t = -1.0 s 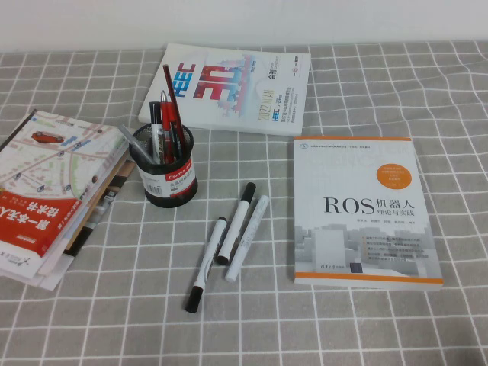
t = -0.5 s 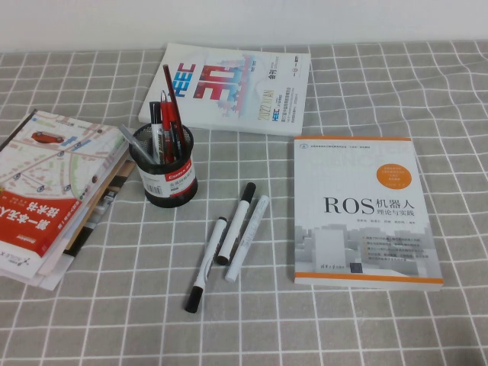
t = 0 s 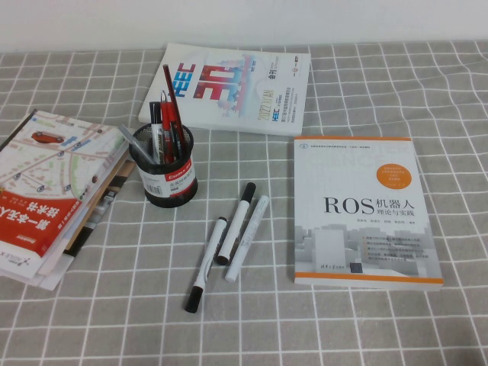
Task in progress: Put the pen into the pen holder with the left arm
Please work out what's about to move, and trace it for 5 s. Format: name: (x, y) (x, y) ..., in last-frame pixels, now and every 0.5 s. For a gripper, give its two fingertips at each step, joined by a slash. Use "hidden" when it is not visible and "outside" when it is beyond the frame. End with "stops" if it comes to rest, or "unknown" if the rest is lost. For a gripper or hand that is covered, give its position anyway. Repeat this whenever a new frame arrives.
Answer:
robot's left gripper: outside outside outside (15, 307)/(15, 307) (73, 264)/(73, 264) (191, 249)/(191, 249) (204, 244)/(217, 249) (191, 264)/(211, 273) (198, 254)/(217, 263) (199, 258)/(215, 266) (199, 263)/(211, 269)

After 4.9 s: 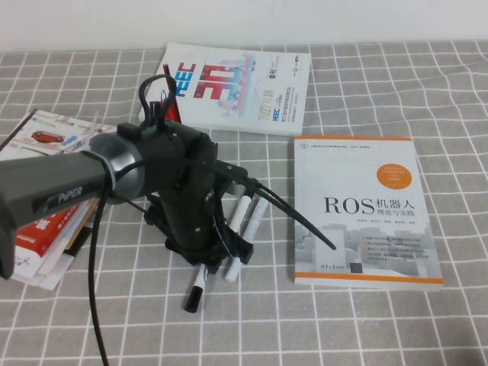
slim white marker with black cap: (206, 265) (205, 237) (186, 167) (156, 70) (160, 89) (163, 108) (163, 120) (163, 130) (162, 140) stops
thick white marker with black cap: (236, 223) (248, 223) (252, 223) stops
all-white marker: (248, 239) (255, 240) stops
robot's left gripper: (198, 263)/(213, 269) (197, 267)/(204, 270) (196, 157)/(204, 161) (157, 74)/(166, 76) (162, 106)/(170, 107) (164, 110)/(173, 112) (154, 108)/(172, 111) (113, 102)/(113, 102) (29, 193)/(29, 193) (37, 236)/(37, 237) outside

